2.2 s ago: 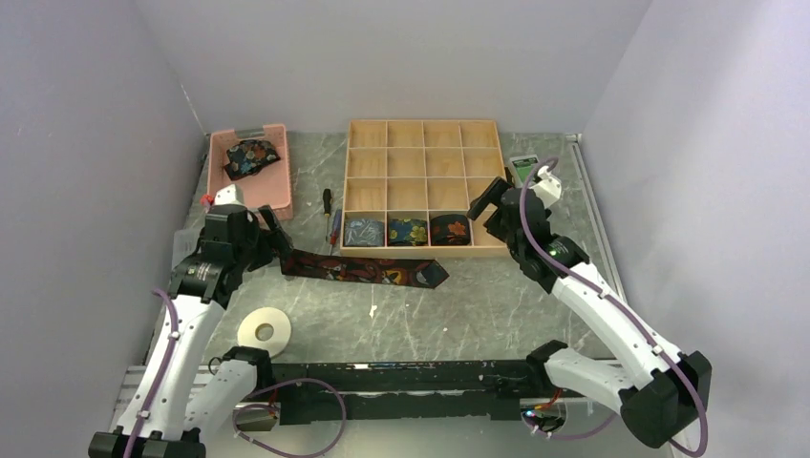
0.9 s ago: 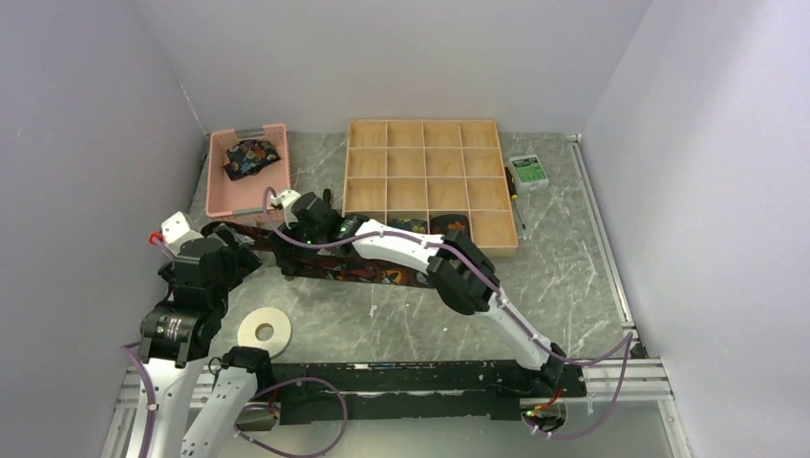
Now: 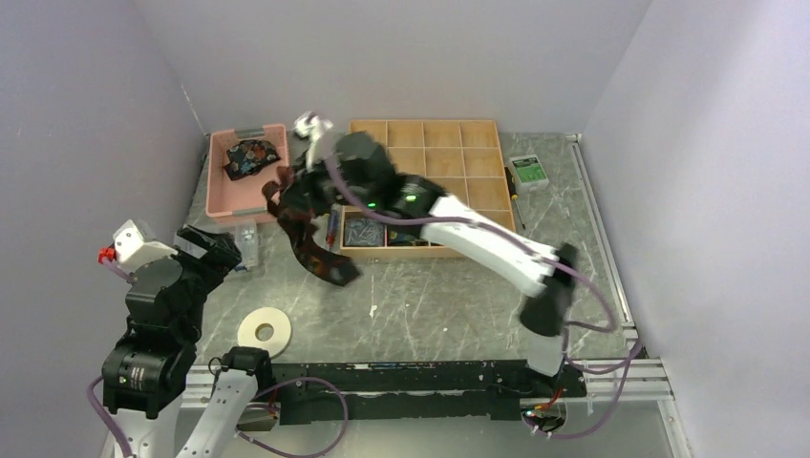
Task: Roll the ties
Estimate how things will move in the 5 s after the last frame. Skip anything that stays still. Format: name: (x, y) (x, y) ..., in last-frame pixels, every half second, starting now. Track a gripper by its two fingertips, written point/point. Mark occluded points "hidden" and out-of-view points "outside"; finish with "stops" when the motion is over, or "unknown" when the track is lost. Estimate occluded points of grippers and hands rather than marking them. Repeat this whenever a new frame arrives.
dark red patterned tie: (305, 239) (414, 247) (484, 271) (447, 326) (438, 323) (438, 323) (439, 323) (446, 320) stops
robot's left gripper: (198, 259)/(228, 232) (277, 228)/(305, 223) (290, 226)/(316, 225) (267, 245)/(294, 236) (327, 263)/(354, 259) (326, 271)/(355, 265) (325, 276)/(353, 269) (329, 272)/(357, 265) (334, 267)/(361, 259) (333, 272)/(361, 266) (330, 277)/(358, 271)
robot's right gripper: (282, 199)/(283, 198) (423, 236)/(424, 236) (395, 252)/(395, 252) (379, 335)/(390, 315) (429, 295)/(451, 287) (447, 320)/(468, 318) (459, 324)/(459, 324) (500, 312)/(500, 313) (524, 323)/(524, 324) (503, 286)/(530, 306) (428, 283)/(459, 285)

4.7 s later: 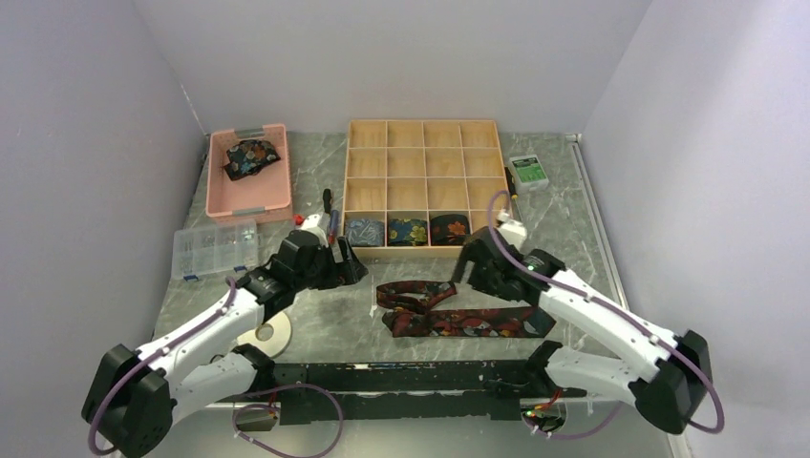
dark red patterned tie: (456, 319) (448, 320) (441, 322) (438, 322) (437, 322) (435, 321) (432, 320) (435, 317) (448, 314) (455, 308) (462, 300)
robot's left gripper: (338, 275)/(366, 270) (320, 279)/(348, 272) (302, 281)/(329, 273) (308, 295)/(340, 290) (328, 296)/(354, 299) (329, 302)/(329, 302) (322, 299)/(322, 299) (319, 288)/(319, 288) (324, 301)/(324, 301) (334, 305)/(351, 303) (315, 295)/(339, 290)
robot's right gripper: (457, 274)/(490, 286) (428, 281)/(450, 282) (367, 288)/(375, 284) (382, 271)/(407, 256) (414, 313)/(439, 298) (443, 302)/(475, 311) (470, 305)/(495, 332) (488, 292)/(509, 314) (530, 273)/(546, 295) (522, 259)/(540, 277) (519, 289)/(527, 296)

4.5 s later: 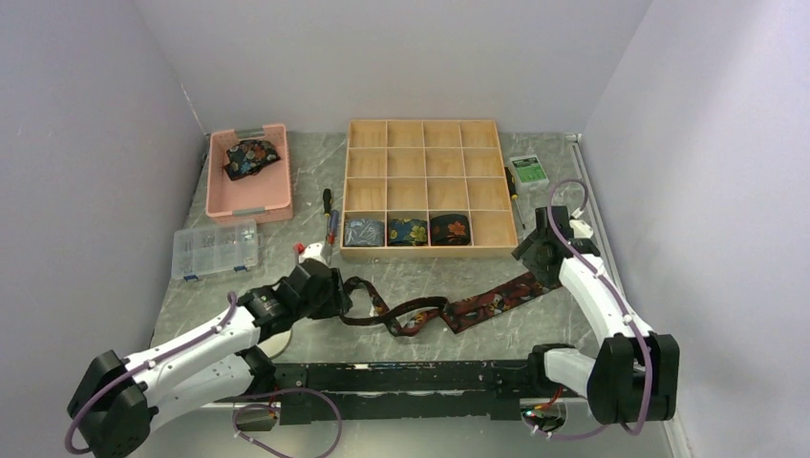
dark red patterned tie: (456, 307) (463, 299) (470, 291) (477, 283) (478, 283) (475, 283) (467, 280) (457, 275) (457, 283) (467, 288) (471, 290)
robot's left gripper: (333, 305)/(351, 302) (315, 295)/(339, 290) (316, 297)/(341, 292) (330, 296)/(355, 294) (354, 302)/(384, 318) (348, 293)/(380, 308) (362, 280)/(362, 280) (339, 290)/(339, 290) (319, 295)/(319, 295) (322, 306)/(337, 308) (308, 293)/(343, 296)
robot's right gripper: (522, 260)/(540, 277) (519, 290)/(527, 296) (555, 272)/(555, 273) (568, 270)/(568, 271) (564, 274)/(564, 274) (557, 274)/(557, 274) (557, 273)/(558, 273) (562, 270)/(563, 270) (563, 266)/(564, 267) (568, 278)/(568, 279) (535, 233)/(554, 252)

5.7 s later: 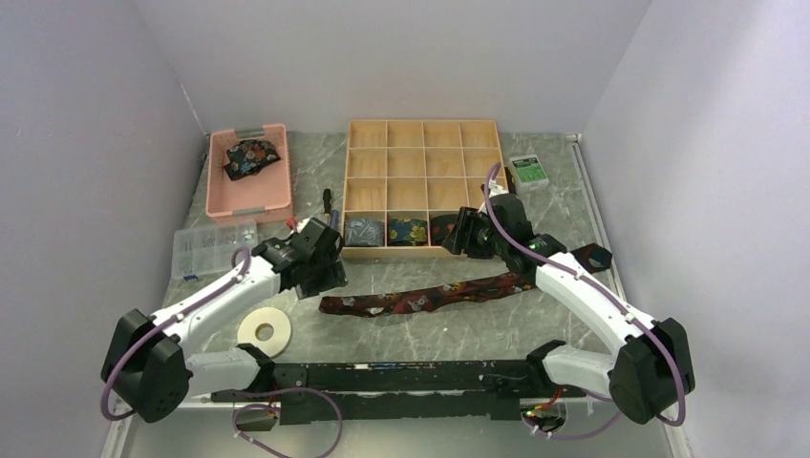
robot's left gripper: (318, 292)/(342, 283) (315, 303)/(331, 298) (326, 303)/(326, 303) (345, 247)/(345, 247) (323, 271)/(323, 271) (325, 285)/(325, 285) (320, 288)/(320, 288) (326, 281)/(332, 281) (327, 273)/(350, 279) (324, 286)/(347, 288) (333, 286)/(352, 290)
robot's right gripper: (445, 243)/(462, 246) (440, 240)/(458, 241) (443, 238)/(460, 239) (456, 227)/(474, 229) (446, 256)/(464, 257) (425, 282)/(446, 279) (428, 272)/(451, 268) (426, 297)/(435, 293) (423, 320)/(430, 316) (427, 306)/(449, 301) (445, 273)/(467, 271)

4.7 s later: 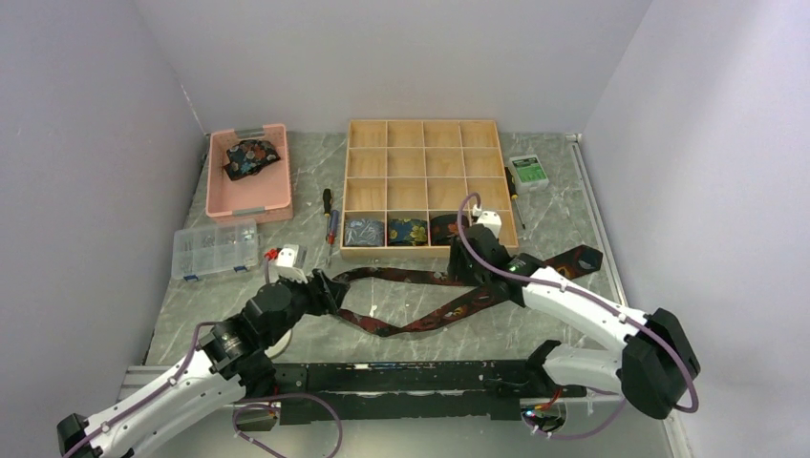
robot's left gripper: (327, 281)/(348, 283) (344, 292)/(360, 296) (377, 300)/(383, 303) (383, 313)/(383, 313) (380, 311)/(380, 311) (374, 304)/(374, 304) (360, 309)/(360, 309) (392, 293)/(404, 298) (406, 312)/(417, 321) (396, 329)/(396, 329) (359, 314)/(359, 314)
robot's right gripper: (449, 268)/(471, 269) (440, 276)/(459, 273) (529, 253)/(543, 264) (536, 278)/(551, 292) (550, 282)/(550, 282) (572, 262)/(573, 263) (569, 289)/(574, 298) (564, 270)/(571, 284) (551, 261)/(559, 274) (545, 260)/(554, 273) (539, 269)/(547, 279)

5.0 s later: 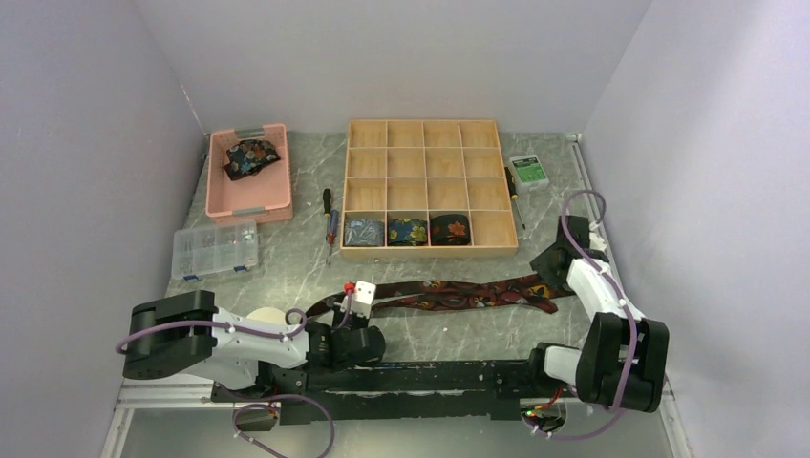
robot's left gripper: (358, 314)/(358, 314) (352, 313)/(352, 313) (350, 313)/(350, 313) (349, 315)/(349, 315) (349, 315)/(349, 315) (345, 315)/(345, 315) (343, 312)/(343, 312) (327, 309)/(356, 313) (334, 300)/(366, 307) (333, 290)/(357, 293) (338, 295)/(356, 298)
robot's right gripper: (536, 269)/(544, 279) (523, 279)/(533, 292) (515, 302)/(524, 316) (526, 299)/(529, 305) (559, 257)/(559, 258) (579, 286)/(579, 286) (594, 295)/(595, 295) (607, 276)/(610, 286) (560, 219)/(573, 238) (431, 245)/(447, 246) (424, 265)/(439, 263)

